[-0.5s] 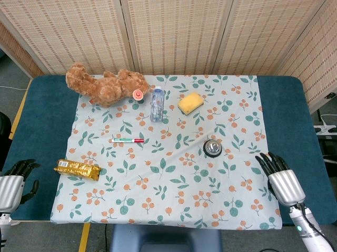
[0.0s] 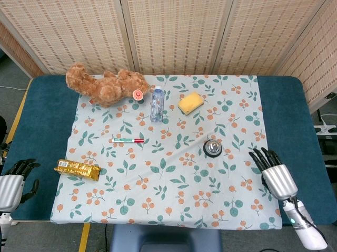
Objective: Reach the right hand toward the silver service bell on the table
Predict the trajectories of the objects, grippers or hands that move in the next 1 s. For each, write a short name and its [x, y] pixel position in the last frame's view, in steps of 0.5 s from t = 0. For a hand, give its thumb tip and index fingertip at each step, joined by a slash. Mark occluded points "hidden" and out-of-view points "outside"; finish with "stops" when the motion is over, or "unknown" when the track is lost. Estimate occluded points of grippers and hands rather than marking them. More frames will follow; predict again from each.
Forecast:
right robot hand: [263, 176]/[249, 152] [228, 158]/[215, 141] [204, 149]/[195, 138]

